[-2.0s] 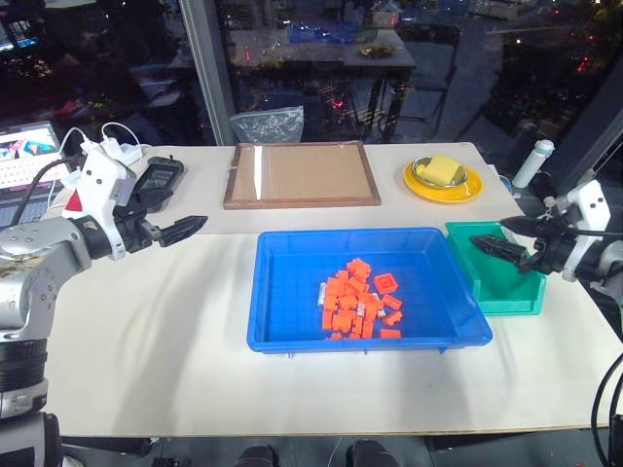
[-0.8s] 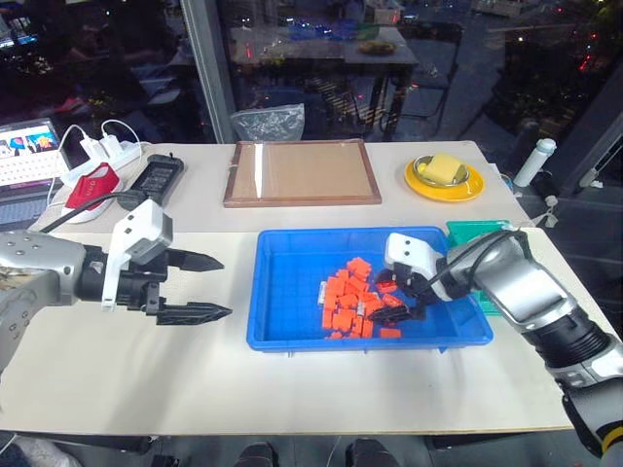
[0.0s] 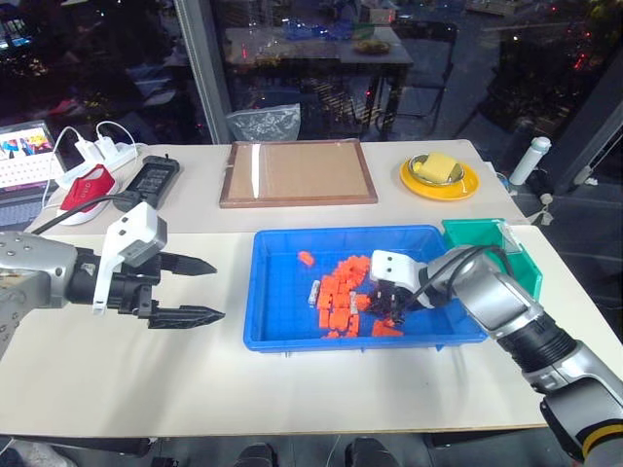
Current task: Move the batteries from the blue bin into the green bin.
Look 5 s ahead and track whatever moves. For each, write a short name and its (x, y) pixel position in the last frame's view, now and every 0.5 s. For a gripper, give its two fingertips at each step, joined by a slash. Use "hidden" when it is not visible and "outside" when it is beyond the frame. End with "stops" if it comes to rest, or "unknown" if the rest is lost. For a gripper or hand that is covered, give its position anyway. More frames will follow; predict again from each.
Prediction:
white battery: (382, 305) (382, 303) (382, 303) (382, 303) (382, 303) (382, 303) (382, 303) (382, 303) (382, 299) (385, 278) (388, 258)
orange toy brick: (306, 258) (283, 258) stops
orange toy brick: (363, 302) (386, 250) (395, 253) (399, 254) (403, 254) hidden hidden (403, 254) (403, 254) hidden hidden
orange toy brick: hidden (393, 299) (393, 299) (393, 299) (393, 299) (389, 289) (394, 281) (407, 280) hidden hidden (407, 280)
left gripper: (225, 315)/(217, 271) (227, 313)/(217, 270) (229, 312)/(219, 270) (232, 311)/(222, 269) (236, 310)/(225, 268) (235, 309)/(224, 267) (235, 310)/(223, 268) (235, 315)/(224, 272) (237, 315)/(226, 272) (244, 307)/(234, 263) (250, 300)/(241, 255)
right gripper: (365, 309)/(370, 295) (385, 258)/(391, 246) (383, 277)/(394, 262) (375, 297)/(390, 277) (366, 316)/(386, 293) (364, 306)/(383, 287) (373, 297)/(391, 279) (382, 290)/(402, 269) (364, 299)/(384, 282) (373, 281)/(387, 269) (383, 263)/(390, 255)

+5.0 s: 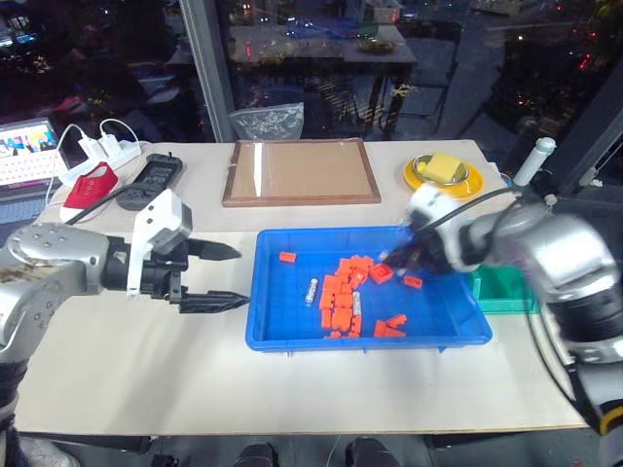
white battery: (388, 258) (486, 227) (471, 263) (471, 263) hidden hidden hidden hidden hidden hidden (468, 264)
white battery: (353, 303) (353, 303) (353, 303) (353, 303) (353, 303) (362, 304) (362, 306) (362, 306) (362, 306) (374, 291) (482, 215)
left gripper: (250, 300)/(241, 255) (269, 297)/(260, 251) (272, 301)/(266, 252) (267, 303)/(258, 255) (259, 307)/(251, 259) (256, 306)/(250, 259) (257, 305)/(249, 257) (256, 305)/(249, 257) (256, 305)/(249, 257) (257, 304)/(250, 256) (262, 301)/(255, 253)
right gripper: (383, 263)/(390, 255) (479, 232)/(489, 224) (473, 240)/(499, 225) (355, 286)/(377, 259) (347, 303)/(369, 284) (351, 299)/(360, 291) (370, 303)/(376, 295) (349, 288)/(359, 280) (358, 310)/(368, 301) (374, 298)/(382, 289) (480, 225)/(490, 217)

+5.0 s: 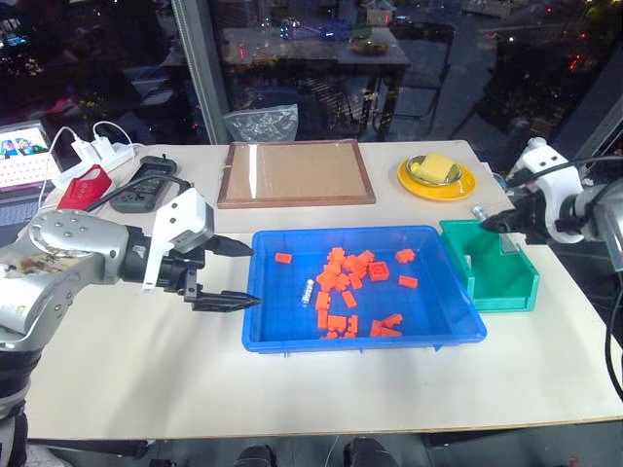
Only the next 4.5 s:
white battery: (482, 215) (473, 264) (471, 264) (471, 264) (471, 264) (471, 264) (472, 263) (477, 260) (491, 255) (495, 255)
white battery: (308, 291) (308, 291) (308, 291) (308, 291) (316, 283) (358, 243) (432, 221) (494, 252) (505, 266) (502, 279)
green plastic bin: (491, 266) (491, 266) (491, 266) (491, 266) (491, 266) (491, 266) (491, 265) (494, 260) (498, 254) (497, 253)
left gripper: (262, 301)/(255, 253) (261, 302)/(254, 254) (249, 304)/(240, 258) (236, 306)/(224, 263) (229, 307)/(215, 264) (237, 303)/(224, 259) (248, 295)/(237, 252) (263, 279)/(251, 236) (260, 268)/(245, 228) (255, 266)/(239, 227)
right gripper: (480, 225)/(490, 217) (469, 257)/(481, 251) (410, 264)/(434, 252) (336, 286)/(358, 275) (302, 294)/(321, 282) (344, 254)/(362, 236) (415, 232)/(438, 211) (472, 261)/(498, 244) (479, 242)/(511, 221) (478, 225)/(509, 201)

